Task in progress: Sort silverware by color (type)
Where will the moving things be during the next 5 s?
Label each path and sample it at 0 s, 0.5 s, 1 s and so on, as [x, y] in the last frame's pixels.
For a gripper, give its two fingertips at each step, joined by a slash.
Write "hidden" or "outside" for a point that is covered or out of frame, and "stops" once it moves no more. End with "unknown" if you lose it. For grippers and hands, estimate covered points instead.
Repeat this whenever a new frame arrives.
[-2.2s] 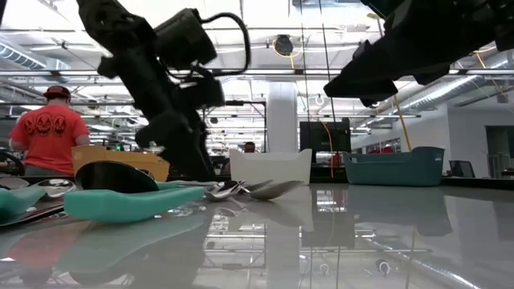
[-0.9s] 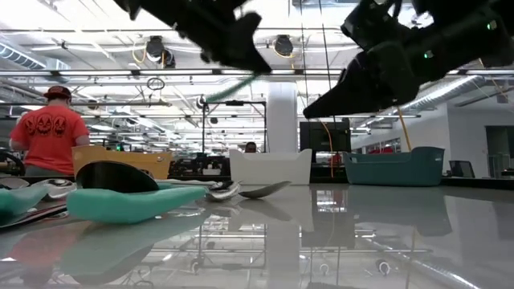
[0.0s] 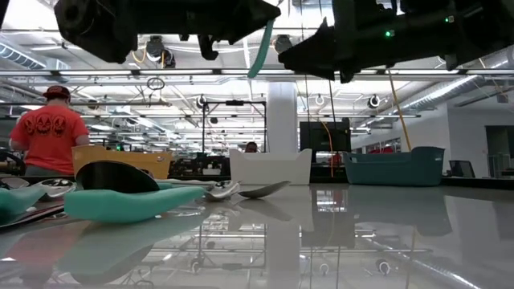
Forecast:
teal-handled spoon: [267, 34] [280, 46] [294, 56] [298, 61] [311, 57] [315, 59] [314, 60] [303, 64] [281, 63] [276, 57] [275, 53]
robot's left gripper: [275, 14]/[277, 11] [284, 36]/[286, 34] [298, 35]/[301, 34] [290, 51]/[308, 41] [297, 46]/[311, 32] [309, 54]/[318, 38] [317, 56]/[323, 50] [305, 63]/[307, 62] [276, 63]/[278, 61] [275, 53]/[277, 52] [275, 49]/[277, 47]
robot's right gripper: [279, 60]/[284, 66] [271, 62]/[277, 70] [273, 76]/[275, 78] [279, 94]/[280, 95] [297, 81]/[296, 82] [300, 87]/[299, 88] [299, 88]/[297, 90] [297, 94]/[298, 96] [298, 85]/[306, 84] [291, 94]/[301, 90] [290, 91]/[300, 87]

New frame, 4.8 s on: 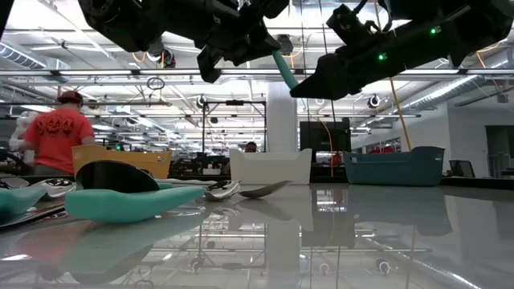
teal-handled spoon: [276, 53] [274, 53] [272, 61] [271, 70] [271, 68] [271, 55] [281, 42] [283, 51] [272, 100] [268, 132] [269, 138]
robot's left gripper: [275, 48]/[277, 47] [275, 49]/[276, 47] [272, 64]/[274, 61] [269, 68]/[272, 64] [272, 66]/[274, 62] [284, 63]/[290, 52] [280, 77]/[302, 58] [267, 79]/[287, 72] [264, 100]/[278, 94] [265, 104]/[275, 98] [261, 117]/[270, 117]
robot's right gripper: [291, 94]/[301, 90] [291, 91]/[299, 87] [292, 90]/[297, 87] [295, 95]/[300, 91] [296, 98]/[300, 94] [296, 97]/[299, 94] [308, 78]/[311, 76] [301, 81]/[303, 80] [293, 118]/[295, 117] [294, 146]/[295, 145] [295, 148]/[297, 147]

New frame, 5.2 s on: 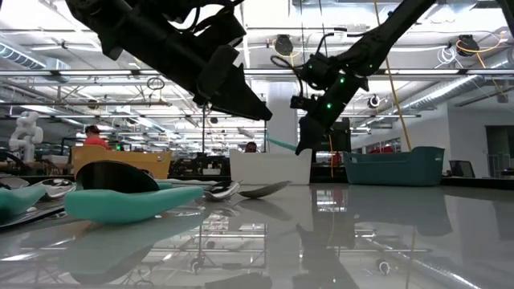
teal-handled spoon: [270, 140] [271, 149] [278, 136] [281, 147] [285, 158] [285, 161] hidden hidden hidden hidden hidden
white plastic basket: [271, 168] [282, 168] stops
robot's left gripper: [261, 117]/[270, 117] [260, 118]/[269, 118] [260, 119]/[268, 120] [266, 113]/[275, 112] [266, 113]/[275, 112] [267, 113]/[275, 112] [262, 120]/[270, 120] [247, 136]/[249, 139] [237, 137]/[239, 132] [201, 113]/[192, 100] [159, 115]/[125, 104]
robot's right gripper: [296, 154]/[298, 153] [299, 161]/[300, 160] [311, 139]/[313, 138] [317, 148]/[319, 148] [313, 147]/[315, 147] [309, 146]/[312, 145] [302, 121]/[305, 124] [302, 122]/[300, 127] [311, 119]/[301, 124] [298, 83]/[292, 93] [252, 49]/[248, 67]

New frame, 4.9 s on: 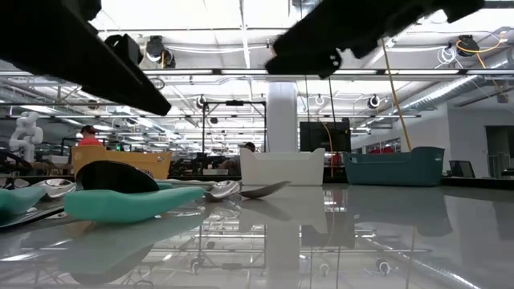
teal-handled spoon: [141, 201] [141, 201] [141, 201] [141, 201] [156, 204] [145, 196] [230, 145] [294, 74] [325, 18] [300, 10] [297, 5]
robot's left gripper: [168, 109]/[139, 94] [122, 129]/[66, 124] [101, 139]/[32, 141] [102, 139]/[33, 142] [124, 140]/[75, 144] [168, 143]/[144, 151] [197, 135]/[184, 143] [223, 114]/[214, 117] [258, 62]/[257, 52] [283, 42]/[292, 30] [282, 23]/[294, 14]
robot's right gripper: [274, 50]/[267, 69] [211, 91]/[201, 96] [198, 170]/[182, 160] [215, 202]/[195, 191] [228, 208]/[213, 201] [245, 206]/[244, 206] [323, 168]/[323, 168] [357, 115]/[357, 115] [310, 0]/[310, 0] outside outside

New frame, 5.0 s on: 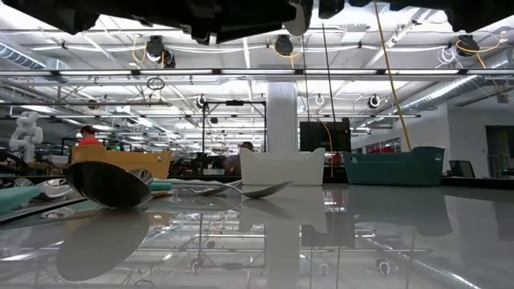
teal-handled spoon: [297, 5] [297, 4] [296, 4] [294, 6] [262, 44] [245, 68] [243, 79] [242, 85] [242, 88] [241, 92] [242, 97]
robot's left gripper: [282, 23]/[294, 14] [289, 12]/[292, 10] [291, 7]/[297, 1] [297, 17]/[297, 16] [258, 94]/[258, 94] [228, 130]/[228, 131] [217, 134]/[217, 134] [213, 137]/[213, 137] [213, 139]/[213, 140] [213, 144]/[213, 144] [212, 146]/[212, 147]
robot's right gripper: outside outside outside outside [291, 19]/[288, 29] [293, 38]/[296, 47] [279, 31]/[280, 35] [279, 29]/[277, 20] [273, 31]/[265, 20] [266, 62]/[257, 50] [263, 72]/[258, 67]

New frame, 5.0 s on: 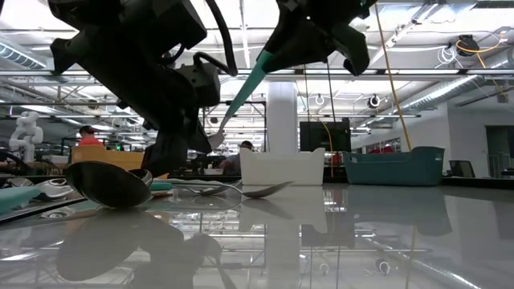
teal-handled spoon: [242, 97] [244, 100] [256, 97] [267, 95] [275, 104] [277, 129] [278, 147] hidden hidden hidden hidden
robot's left gripper: [212, 146]/[212, 147] [213, 147]/[213, 147] [215, 141]/[215, 148] [215, 101]/[221, 121] [221, 77]/[226, 88] [223, 94]/[228, 103] [224, 97]/[228, 106] [225, 99]/[228, 107] [227, 101]/[229, 108] [223, 105]/[223, 106] [209, 133]/[206, 140]
robot's right gripper: [263, 72]/[258, 67] [262, 89]/[256, 82] [261, 88]/[258, 84] [274, 80]/[272, 78] [291, 77]/[289, 75] [289, 116]/[287, 114] [291, 140]/[287, 135] [301, 119]/[295, 112] [325, 69]/[316, 78] [357, 65]/[334, 77] [372, 71]/[349, 84]

